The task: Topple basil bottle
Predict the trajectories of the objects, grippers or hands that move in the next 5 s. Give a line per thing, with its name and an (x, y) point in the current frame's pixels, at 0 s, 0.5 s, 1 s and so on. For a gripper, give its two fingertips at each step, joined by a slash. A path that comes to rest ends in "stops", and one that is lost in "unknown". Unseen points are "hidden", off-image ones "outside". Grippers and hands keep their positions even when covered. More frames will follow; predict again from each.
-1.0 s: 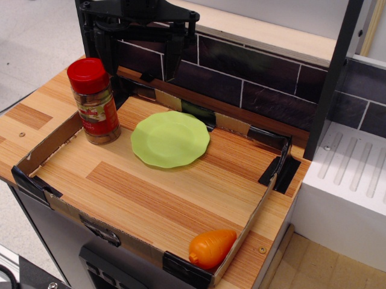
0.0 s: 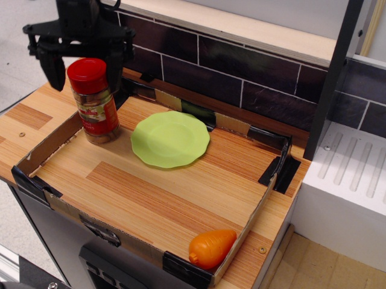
basil bottle with red cap: (95, 102) (96, 101) (96, 101) (97, 100) (98, 99) (93, 100) (91, 106) (90, 119) (90, 131) (86, 145) (90, 158)
black robot gripper: (59, 90)/(115, 89) (62, 94)/(115, 93) (64, 90)/(116, 88) (65, 85)/(114, 81) (66, 79)/(113, 74) (63, 83)/(111, 77) (59, 93)/(109, 90) (60, 124)/(111, 117) (62, 154)/(113, 144) (60, 170)/(112, 161) (54, 160)/(112, 150)

